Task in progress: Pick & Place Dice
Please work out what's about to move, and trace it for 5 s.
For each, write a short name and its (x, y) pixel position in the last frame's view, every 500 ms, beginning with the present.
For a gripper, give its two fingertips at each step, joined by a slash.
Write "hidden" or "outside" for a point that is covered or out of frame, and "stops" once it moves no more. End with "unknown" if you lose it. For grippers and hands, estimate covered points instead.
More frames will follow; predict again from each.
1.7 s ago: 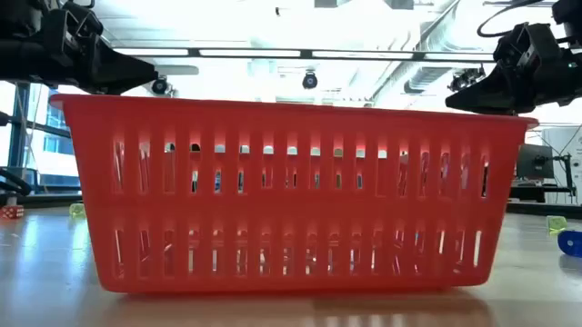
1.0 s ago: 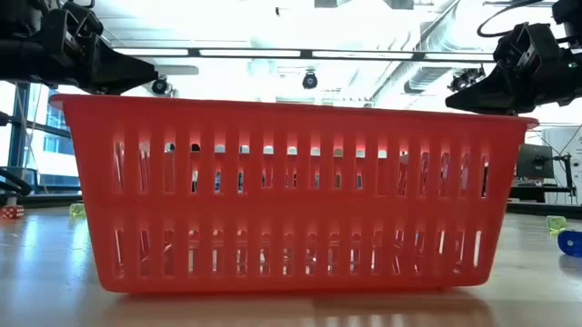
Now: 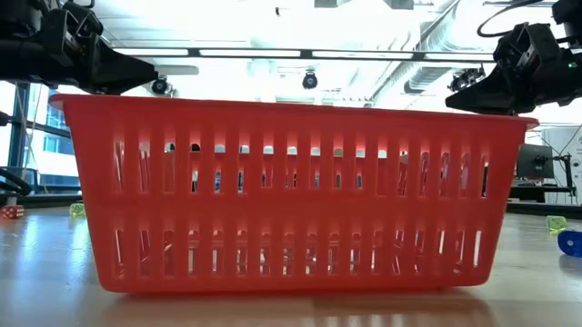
left gripper: (154, 67)/(157, 74) (154, 67)/(157, 74) (154, 67)/(157, 74) (154, 63)/(158, 71) (153, 49)/(158, 59) (149, 28)/(154, 39) (144, 5)/(149, 16) (161, 40)/(165, 50) (177, 74)/(181, 83) stops
right gripper: (446, 100)/(447, 105) (445, 100)/(447, 106) (445, 100)/(447, 106) (444, 99)/(446, 106) (445, 103)/(447, 108) (444, 81)/(446, 86) (441, 52)/(444, 57) (421, 110)/(432, 113) (400, 168)/(420, 168) (412, 202)/(433, 201) (417, 209)/(430, 207)

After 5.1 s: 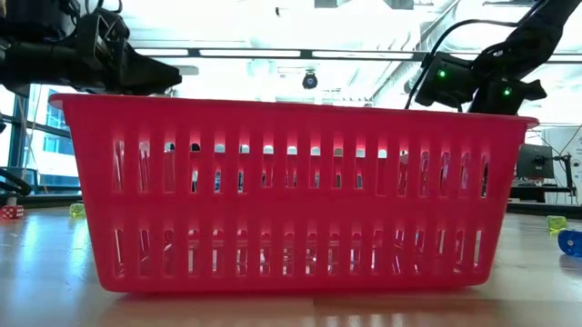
pink translucent die: hidden hidden hidden hidden hidden (284, 89) (210, 217) (183, 253) stops
left gripper: (177, 70)/(181, 79) (178, 65)/(181, 74) (178, 60)/(182, 68) (166, 59)/(166, 67) (145, 61)/(141, 69) (129, 61)/(122, 70) (95, 49)/(97, 69) outside outside (0, 203)/(3, 199) (0, 205)/(0, 199)
right gripper: (418, 209)/(429, 207) (390, 165)/(399, 164) (361, 120)/(369, 121) (338, 108)/(347, 110) (319, 117)/(330, 122) (276, 89)/(302, 108) (249, 31)/(267, 69) outside outside outside outside

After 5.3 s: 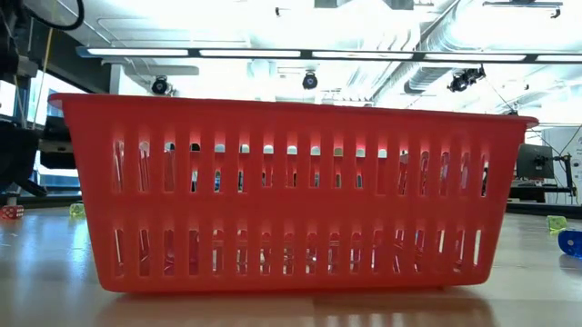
orange translucent die: hidden hidden hidden hidden hidden hidden hidden (127, 16) (241, 52) (236, 60) (238, 144)
left gripper: (0, 213)/(0, 204) (0, 223)/(0, 213) (0, 225)/(0, 217) (0, 227)/(0, 220) (0, 227)/(0, 220) (0, 223)/(0, 217) (34, 158)/(37, 159) (118, 11)/(129, 25) (233, 47)/(238, 56) (231, 23)/(240, 47) (236, 7)/(254, 31)

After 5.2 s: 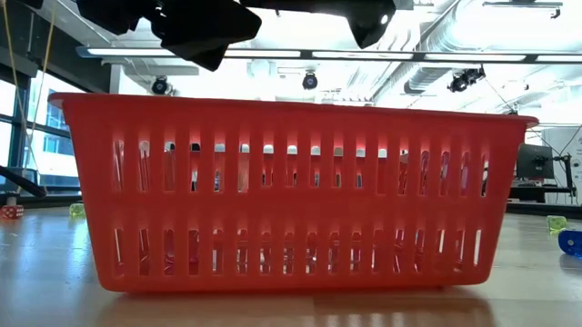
orange translucent die: (238, 178) (234, 253) stops
blue die with white dots: (572, 243) (572, 243) (572, 243) (572, 243) (572, 243) (571, 242) (570, 240) hidden (343, 52) (321, 69) (319, 129)
right gripper: (250, 0)/(242, 3) outside outside outside (580, 237)/(569, 228) (570, 239)/(568, 231) (560, 241)/(566, 235) (449, 164)/(462, 165) (344, 60)/(355, 79) (302, 54)/(314, 80) (293, 55)/(307, 88)

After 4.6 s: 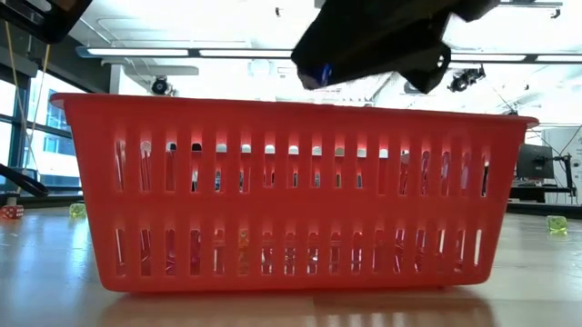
blue die with white dots: (316, 74) (320, 142) (324, 211) (311, 254) (301, 255) stops
right gripper: (296, 57)/(308, 84) (293, 54)/(307, 88) (290, 52)/(306, 92) (292, 36)/(306, 88) (403, 70)/(420, 100) (444, 97)/(462, 114) (432, 157)/(453, 163) (425, 202)/(448, 200) (424, 221)/(445, 217) (427, 225)/(442, 222) (427, 208)/(438, 206)

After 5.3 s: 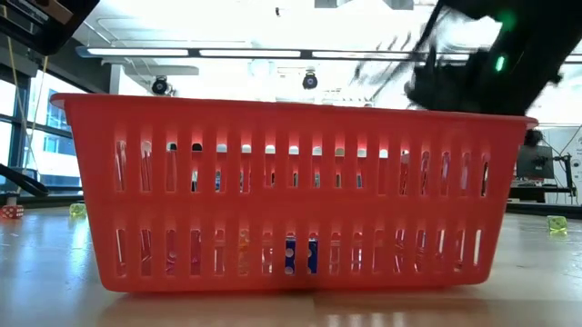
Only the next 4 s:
orange translucent die: hidden hidden (344, 0) (326, 0) (296, 66) (295, 68) (287, 104) (276, 165) (265, 225)
left gripper: outside outside outside outside (259, 0)/(268, 35) (277, 10)/(277, 52) (247, 54)/(248, 89) (184, 120)/(194, 138) (121, 187)/(140, 187)
right gripper: (423, 182)/(434, 183) outside (341, 0)/(322, 35) (318, 0)/(306, 53) (276, 51)/(287, 105) (274, 52)/(286, 106) (274, 42)/(283, 95) (276, 25)/(279, 77) (277, 7)/(275, 59)

